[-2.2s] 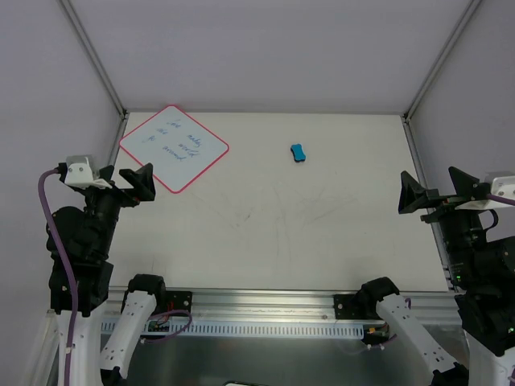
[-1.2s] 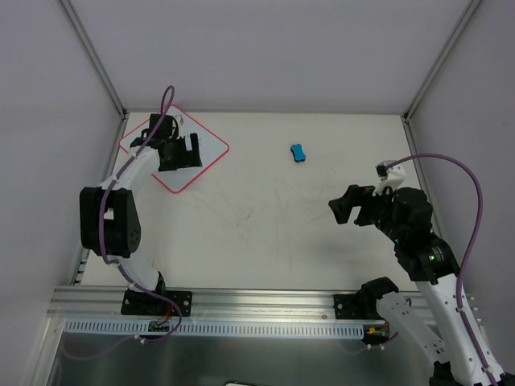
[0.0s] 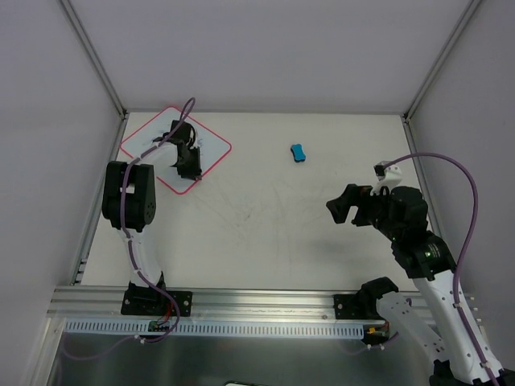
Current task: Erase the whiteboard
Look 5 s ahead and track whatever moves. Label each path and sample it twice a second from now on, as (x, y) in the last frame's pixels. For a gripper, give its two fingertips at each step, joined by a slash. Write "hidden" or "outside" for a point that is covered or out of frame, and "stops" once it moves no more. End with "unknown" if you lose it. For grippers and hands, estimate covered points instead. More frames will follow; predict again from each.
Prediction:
red-framed whiteboard: (175, 149) (197, 171) (225, 196) (241, 211) stops
blue eraser: (298, 153) (298, 153) (298, 153) (298, 153) (298, 153) (298, 153) (298, 153) (298, 153) (298, 153) (301, 153) (315, 160)
robot's left gripper: (197, 178)/(201, 178) (222, 192)/(223, 192) (281, 228)/(281, 228) (283, 205)/(298, 205) (207, 164)/(233, 161) (185, 188)/(212, 187) (184, 191)/(211, 189) (183, 198)/(210, 196) (181, 204)/(208, 202) stops
robot's right gripper: (328, 202)/(354, 201) (329, 208)/(354, 206) (329, 215)/(354, 213) (326, 209)/(352, 208) (300, 154)/(324, 153) (291, 147)/(308, 145) (292, 147)/(308, 147) (290, 149)/(305, 151) (293, 156)/(306, 159) (296, 156)/(307, 160) (306, 158)/(309, 159)

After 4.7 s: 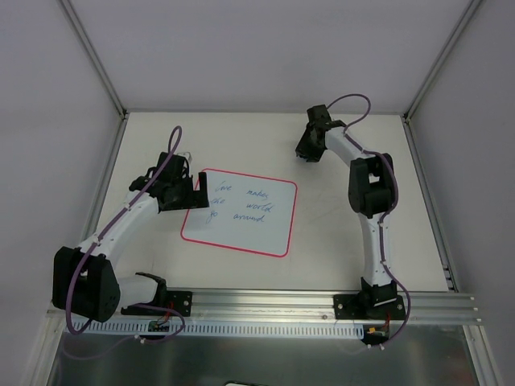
blue eraser: (303, 154) (323, 164) (336, 182) (340, 197) (338, 199) stops
robot's right gripper: (299, 155)/(308, 160) (315, 164)/(317, 165) (347, 193)/(350, 192) (343, 206)/(347, 204) (326, 205)/(339, 200) (333, 194)/(347, 194) (330, 196)/(343, 198) (331, 194)/(344, 196) (332, 193)/(346, 194) (331, 196)/(343, 197) (332, 195)/(340, 196)

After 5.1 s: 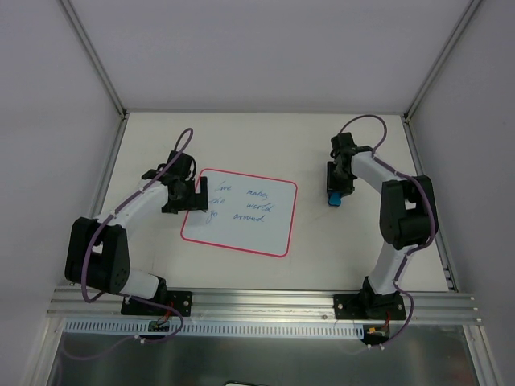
red-framed whiteboard: (241, 211) (243, 211) (246, 210) (275, 206) (275, 206) (275, 206) (276, 206) (278, 205) stops
blue eraser: (335, 197) (321, 199) (311, 203) (309, 205) (307, 206) (304, 207) (284, 207) (284, 207) (309, 201) (296, 196) (298, 191)
robot's left gripper: (177, 211)/(204, 209) (180, 214)/(196, 213) (192, 214)/(193, 214) (221, 227)/(225, 227) (218, 206)/(227, 204) (222, 207)/(223, 207) (223, 207)/(223, 207) (225, 208)/(225, 208) stops
robot's right gripper: (330, 195)/(338, 196) (310, 198)/(317, 197) (306, 201)/(314, 200) (304, 202)/(312, 201) (303, 203)/(310, 202) (300, 204)/(308, 203) (277, 207)/(284, 205) (273, 209)/(281, 207) (307, 200)/(315, 199) (280, 193)/(287, 192) (286, 192)/(293, 191)

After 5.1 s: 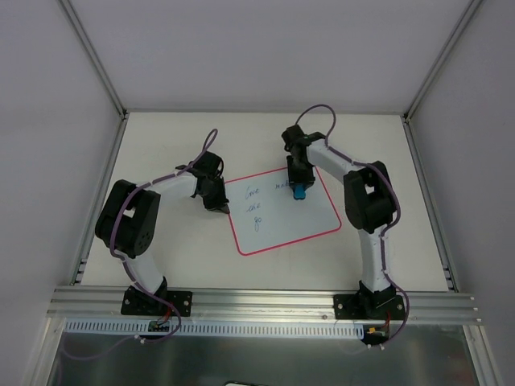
red-framed whiteboard: (281, 207) (282, 208) (285, 210) (285, 210) (285, 210) (285, 210) (285, 210) (285, 210) (285, 210) (288, 211) (293, 213)
blue eraser: (299, 191) (308, 187) (268, 187) (282, 186) (296, 185) (254, 195) (260, 195) (275, 200) (273, 211) (299, 213) (314, 218)
robot's left gripper: (227, 212)/(228, 212) (229, 215)/(229, 215) (231, 218)/(231, 217) (230, 218)/(231, 218) (231, 218)/(231, 218) (231, 218)/(231, 217) (231, 218)/(231, 217) (231, 217)/(231, 217) (231, 218)/(231, 217) (217, 198)/(233, 197) (230, 183)/(240, 186)
robot's right gripper: (296, 190)/(303, 189) (305, 186)/(312, 186) (266, 187)/(273, 186) (293, 182)/(301, 181) (292, 184)/(299, 184) (248, 197)/(255, 195) (259, 195)/(267, 194) (274, 197)/(281, 195) (258, 211)/(265, 209) (304, 212)/(312, 212) (313, 217)/(320, 217)

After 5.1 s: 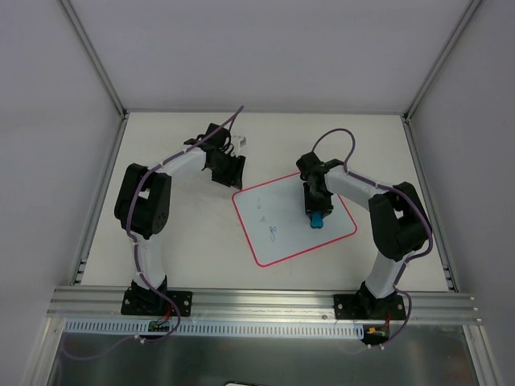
red-framed whiteboard: (294, 214) (295, 214) (299, 212) (302, 214) (304, 216) (304, 216) (304, 216) (301, 218) (296, 222) stops
blue eraser: (316, 219) (317, 218) (312, 206) (289, 206) (272, 210) (288, 217) (275, 227) (290, 230) (291, 235) stops
robot's left gripper: (231, 185)/(241, 187) (231, 195)/(237, 197) (237, 197)/(237, 197) (241, 207)/(241, 207) (241, 209)/(241, 209) (241, 209)/(241, 209) (240, 209)/(240, 208) (232, 208)/(233, 208) (229, 210)/(238, 208) (234, 212)/(238, 211) (235, 211)/(235, 211)
robot's right gripper: (313, 217)/(321, 217) (314, 216)/(321, 216) (310, 206)/(318, 205) (286, 198)/(293, 197) (262, 209)/(269, 207) (297, 213)/(304, 212) (266, 226)/(274, 223) (303, 228)/(311, 227) (287, 233)/(295, 231) (287, 231)/(294, 229) (283, 235)/(290, 232)

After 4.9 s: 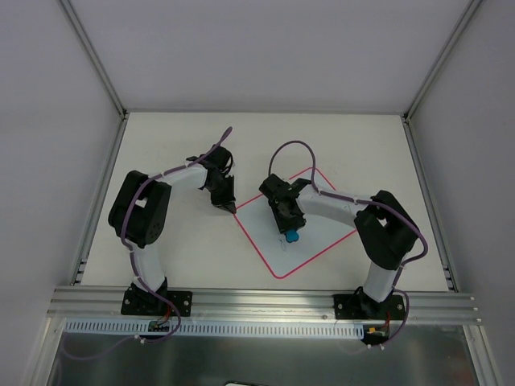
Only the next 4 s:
blue eraser: (290, 233) (282, 243) (286, 248) (322, 229) (367, 206) (387, 196) stops
robot's left gripper: (235, 211)/(235, 211) (235, 211)/(235, 211) (234, 211)/(235, 210) (234, 209)/(235, 209) (221, 194)/(236, 192) (195, 171)/(223, 167) (169, 151)/(201, 147) (68, 101)/(115, 90) (19, 107)/(74, 92)
robot's right gripper: (285, 232)/(293, 230) (278, 241)/(285, 237) (278, 253)/(284, 248) (317, 222)/(325, 221) (380, 193)/(387, 198) (383, 193)/(393, 199) (401, 152)/(428, 169) (455, 104)/(499, 121) (456, 102)/(504, 116)

